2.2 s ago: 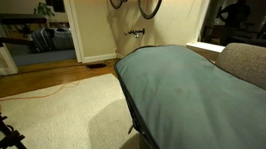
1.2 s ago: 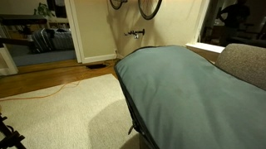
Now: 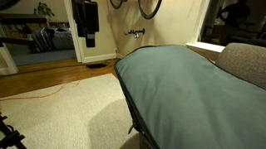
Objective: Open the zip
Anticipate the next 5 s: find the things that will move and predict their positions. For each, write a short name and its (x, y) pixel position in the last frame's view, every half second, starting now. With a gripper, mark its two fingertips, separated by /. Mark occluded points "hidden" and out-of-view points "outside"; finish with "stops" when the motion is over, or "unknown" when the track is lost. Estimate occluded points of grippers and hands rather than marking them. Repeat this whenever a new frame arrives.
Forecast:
gripper: (90, 47)/(82, 37) (94, 54)/(86, 44) (94, 63)/(87, 51) (94, 69)/(87, 56) (96, 89)/(90, 74) (97, 99)/(92, 84) (101, 115)/(97, 96) (104, 124)/(100, 104) (103, 129)/(98, 109) (106, 132)/(100, 113) (110, 129)/(104, 110)

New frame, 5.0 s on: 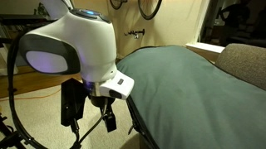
gripper: (110, 129)/(104, 110) (116, 127)/(109, 109) (125, 131)/(118, 113) (135, 136)/(126, 118) (138, 137)/(130, 119) (135, 133)/(131, 123) (132, 131)/(131, 128) (130, 130)/(129, 127) (125, 130)/(121, 119) (126, 133)/(120, 115) (127, 134)/(121, 117)

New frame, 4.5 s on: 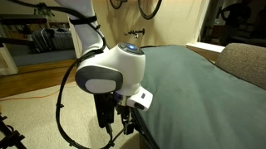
gripper: (126, 133)/(120, 115) (127, 134)/(121, 116) (124, 132)/(121, 122) (120, 130)/(120, 129) (122, 135)/(120, 127) (128, 139)/(123, 121) (134, 137)/(127, 119) (136, 138)/(129, 119) (134, 138)/(127, 119) (132, 141)/(126, 121) (132, 141)/(126, 121)

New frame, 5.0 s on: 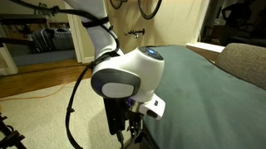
gripper: (132, 141)/(126, 121) (136, 137)/(129, 119) (136, 142)/(130, 123) (134, 145)/(128, 127) (132, 141)/(129, 132) (134, 147)/(128, 129) (135, 147)/(127, 127) (134, 144)/(128, 131) (130, 139)/(129, 135) (128, 138)/(128, 137) (128, 138)/(127, 136)

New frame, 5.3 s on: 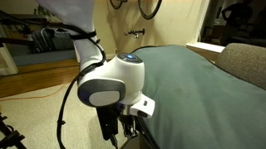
black zipper pull: (129, 131) (129, 130) (128, 127) (127, 124) (126, 120) (125, 114) (124, 109) (122, 105) (121, 103) (119, 97) (117, 93)
gripper: (127, 137)/(127, 135) (128, 136)/(127, 134) (127, 130)/(126, 129) (126, 128)/(125, 127) (124, 124)/(124, 123) (122, 117)/(122, 116) (121, 113)/(120, 113) (119, 109)/(119, 109) (118, 107)/(118, 107) (116, 101)/(115, 101) (114, 96)/(114, 96)

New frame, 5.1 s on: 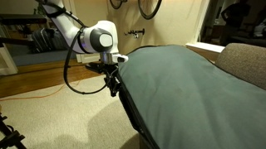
black zipper pull: (117, 92) (115, 89) (114, 86) (114, 84) (113, 83) (113, 82) (113, 81) (113, 81) (113, 80) (113, 81) (114, 83)
gripper: (114, 96)/(114, 96) (113, 93)/(112, 92) (111, 89)/(111, 89) (111, 87)/(110, 87) (110, 86)/(109, 86) (110, 86)/(109, 86) (109, 85)/(109, 85) (109, 83)/(109, 83) (109, 83)/(109, 83) (109, 83)/(109, 83) (95, 76)/(92, 76)

